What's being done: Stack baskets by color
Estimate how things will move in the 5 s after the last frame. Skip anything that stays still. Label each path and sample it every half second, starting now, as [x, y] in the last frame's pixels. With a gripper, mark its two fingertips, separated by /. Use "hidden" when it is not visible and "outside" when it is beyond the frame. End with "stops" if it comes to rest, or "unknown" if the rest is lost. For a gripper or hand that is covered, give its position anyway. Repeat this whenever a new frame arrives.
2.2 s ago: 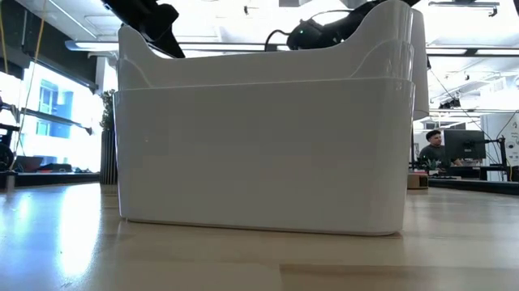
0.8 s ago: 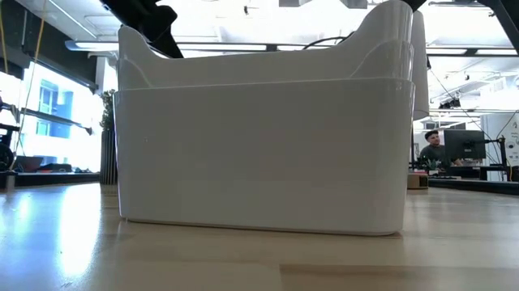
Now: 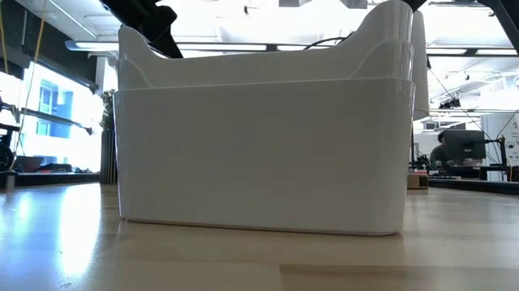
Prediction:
left gripper: [201, 132]/[221, 127] [199, 132]/[219, 128] [198, 133]/[217, 129] [198, 133]/[217, 129] [198, 133]/[217, 129] [197, 134]/[217, 129] [197, 134]/[217, 129] [197, 134]/[217, 129] [195, 130]/[216, 125] [173, 119]/[198, 114] [151, 115]/[173, 109]
right gripper: [303, 154]/[323, 155] [304, 154]/[324, 156] [306, 155]/[325, 157] [306, 155]/[325, 157] [306, 155]/[326, 157] [303, 148]/[322, 150] [302, 146]/[321, 147] [306, 151]/[326, 152] [299, 145]/[320, 147] [282, 125]/[305, 127] [285, 102]/[309, 104]

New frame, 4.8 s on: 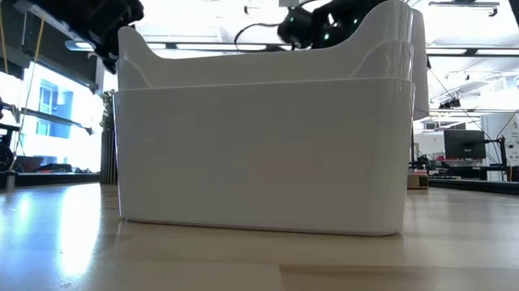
left gripper: [152, 114]/[178, 109] [148, 116]/[164, 109] stops
right gripper: [272, 110]/[297, 112] [303, 91]/[328, 94] [347, 88]/[368, 94] [371, 92]/[387, 100] [371, 105]/[385, 113] [370, 114]/[383, 122] stops

